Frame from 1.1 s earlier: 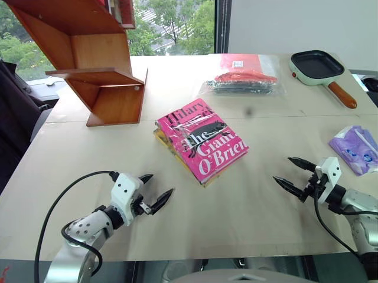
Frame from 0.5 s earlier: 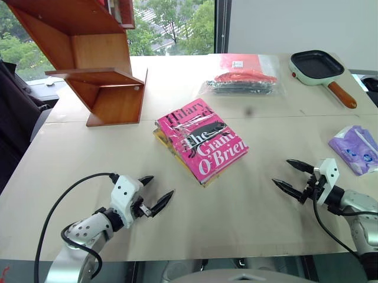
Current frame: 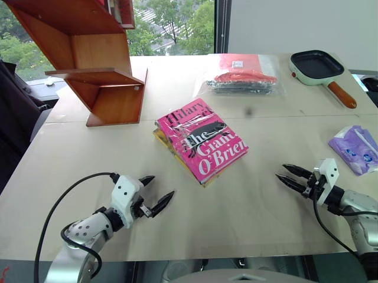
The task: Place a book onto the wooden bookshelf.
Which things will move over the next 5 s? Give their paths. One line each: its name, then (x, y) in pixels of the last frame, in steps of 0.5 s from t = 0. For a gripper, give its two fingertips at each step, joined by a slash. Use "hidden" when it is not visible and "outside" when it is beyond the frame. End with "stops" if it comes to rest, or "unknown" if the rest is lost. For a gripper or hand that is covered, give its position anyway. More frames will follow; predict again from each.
pink book: (201, 139) (194, 140) (184, 143) (171, 151) (168, 152) (167, 153) (174, 151) (179, 150) (180, 148) (168, 29) (89, 46)
left gripper: (155, 176)/(175, 190) (135, 155)/(152, 176) (117, 160)/(133, 182) (119, 167)/(134, 189) (122, 171)/(137, 189) (130, 175)/(142, 177) (148, 164)/(153, 159) (161, 157)/(166, 152) (164, 157)/(168, 153) (146, 45)/(152, 48) (93, 48)/(99, 57)
right gripper: (282, 165)/(275, 174) (260, 129)/(258, 132) (208, 123)/(208, 126) (192, 125)/(191, 128) (195, 126)/(195, 129) (221, 126)/(219, 129) (270, 157)/(268, 164) (293, 166)/(288, 187) (296, 158)/(289, 193) (309, 100)/(299, 130) (292, 88)/(297, 118)

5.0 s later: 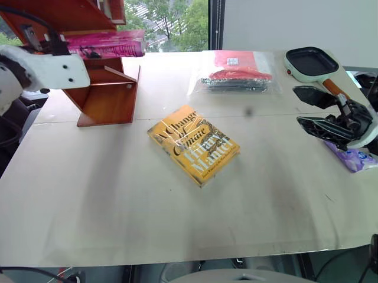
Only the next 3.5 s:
pink book: (89, 46) (84, 52) (76, 61) (77, 61) (83, 61) (82, 61) (75, 61) (74, 61)
left gripper: (93, 48)/(99, 57) (97, 52)/(103, 59) (67, 58)/(78, 71) (106, 72)/(122, 83) (168, 76)/(183, 82) (157, 67)/(172, 65) (139, 62)/(152, 60) (146, 64)/(159, 61)
right gripper: (292, 88)/(297, 118) (290, 84)/(291, 113) (293, 91)/(291, 119) (295, 97)/(292, 124) (297, 106)/(292, 131) (301, 106)/(294, 132) (303, 110)/(295, 135) (300, 116)/(292, 139)

